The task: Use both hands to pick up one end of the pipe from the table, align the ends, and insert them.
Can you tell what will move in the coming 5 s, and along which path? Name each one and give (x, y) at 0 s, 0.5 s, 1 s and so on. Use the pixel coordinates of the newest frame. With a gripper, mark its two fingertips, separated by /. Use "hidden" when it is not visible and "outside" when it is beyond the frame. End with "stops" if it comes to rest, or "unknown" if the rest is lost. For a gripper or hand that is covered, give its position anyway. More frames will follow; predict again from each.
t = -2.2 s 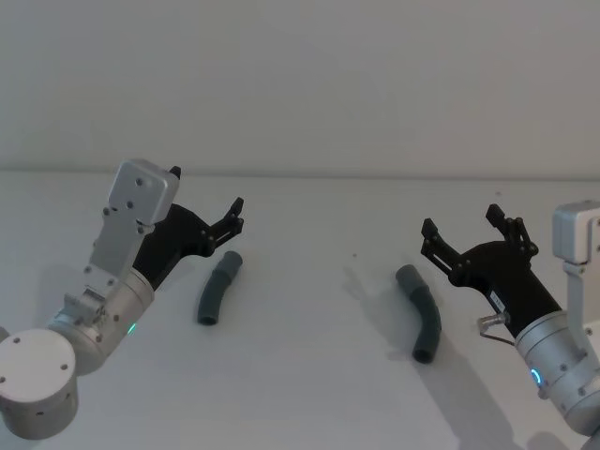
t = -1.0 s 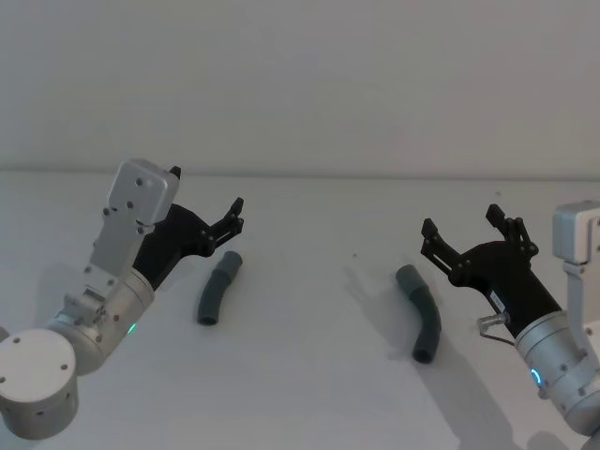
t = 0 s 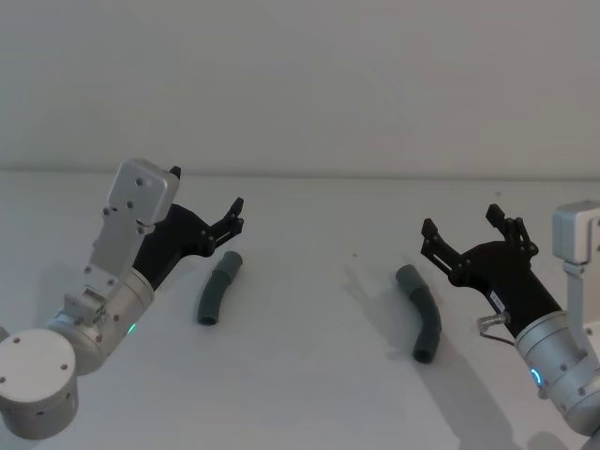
robot's left gripper: (180, 171)/(239, 203) (180, 171)/(239, 203) (180, 171)/(239, 203) (183, 176)/(241, 209) (191, 206)/(246, 239) (199, 243)/(255, 272) (194, 263)/(251, 284) (189, 278)/(245, 296) (191, 277)/(245, 296) (197, 276)/(250, 296) (201, 273)/(254, 294)

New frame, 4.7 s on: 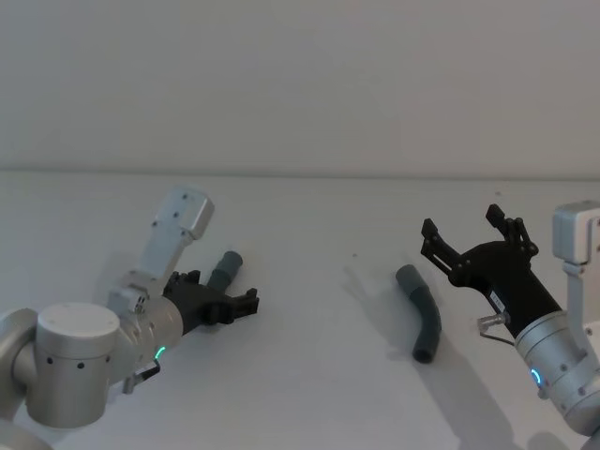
gray hose with white connector: (219, 283) (219, 283) (219, 283) (225, 284) (230, 286) (235, 287) stops
robot's left gripper: (199, 276)/(252, 296) (202, 271)/(255, 292) (209, 268)/(261, 290) (215, 269)/(264, 289) (227, 274)/(254, 284) (231, 276)/(249, 283) stops
robot's right gripper: (428, 220)/(491, 205) (428, 220)/(491, 205) (428, 220)/(491, 205) (428, 220)/(491, 205) (428, 220)/(491, 205) (428, 220)/(491, 205) (428, 220)/(491, 205) (425, 220)/(489, 205) (431, 237)/(494, 231) (430, 268)/(492, 262) (418, 289)/(477, 277)

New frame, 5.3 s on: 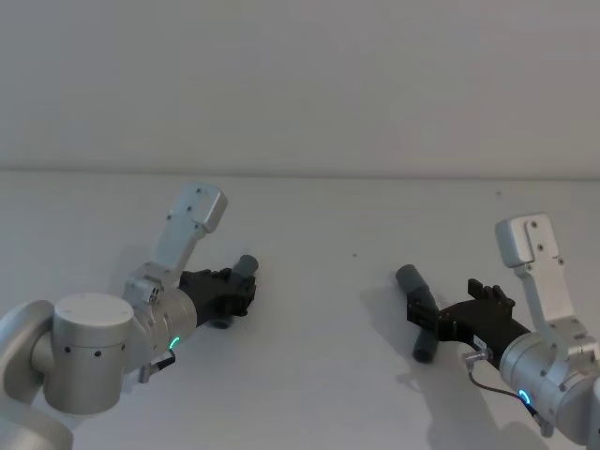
gray hose with wide socket: (423, 311) (423, 311) (423, 311) (423, 311) (423, 311) (423, 311) (416, 310) (410, 314) stops
robot's right gripper: (412, 294)/(470, 280) (404, 301)/(461, 287) (394, 304)/(451, 290) (390, 307)/(447, 293) (387, 309)/(444, 295) (385, 313)/(442, 298) (391, 312)/(432, 300) (404, 309)/(420, 304) stops

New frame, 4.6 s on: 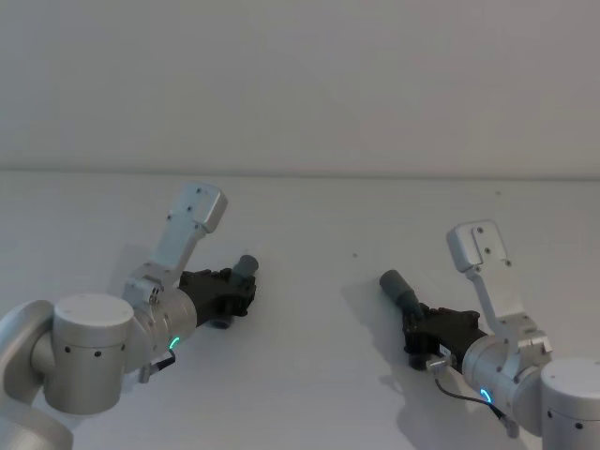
gray hose with white connector: (235, 287) (235, 287) (235, 287) (242, 274) (250, 257) (252, 264) (251, 277) (256, 293) (258, 325) (251, 351) (250, 363)
gray hose with wide socket: (411, 315) (411, 315) (411, 315) (415, 305) (421, 292) (426, 294) (424, 315) (420, 350) (418, 394) (420, 403) (415, 379)
robot's left gripper: (231, 276)/(250, 283) (231, 276)/(250, 283) (231, 276)/(250, 283) (238, 266)/(256, 274) (250, 242)/(267, 253) (254, 251)/(269, 265) (251, 267)/(264, 283) (264, 281)/(273, 300) (270, 316)/(274, 338) (260, 343)/(261, 366) (261, 354)/(260, 378)
robot's right gripper: (408, 308)/(417, 306) (408, 308)/(417, 306) (408, 308)/(417, 306) (411, 303)/(419, 301) (418, 283)/(426, 280) (423, 287)/(431, 283) (422, 310)/(428, 304) (416, 348)/(420, 339) (416, 398)/(417, 387) (420, 411)/(421, 399) (412, 377)/(414, 366)

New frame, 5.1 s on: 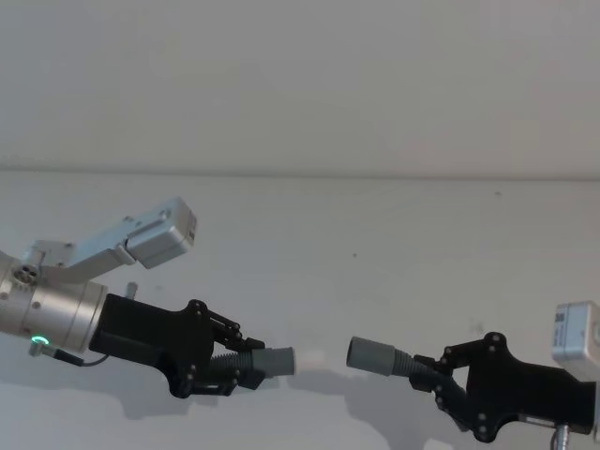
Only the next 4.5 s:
gray hose with white connector: (250, 365) (251, 365) (251, 366) (251, 367) (254, 367) (256, 369) (258, 375) stops
gray hose with wide socket: (414, 373) (410, 368) (407, 363) (407, 373) (405, 383) (399, 387) (393, 384) stops
robot's left gripper: (261, 355)/(260, 379) (261, 355)/(260, 379) (262, 356)/(261, 379) (262, 357)/(261, 380) (265, 357)/(264, 381) (268, 359)/(267, 382) (271, 366)/(269, 389) stops
robot's right gripper: (411, 375)/(413, 364) (407, 375)/(409, 364) (402, 366)/(405, 355) (403, 376)/(405, 365) (401, 386)/(403, 375) (395, 389)/(397, 378) (388, 384)/(390, 374) stops

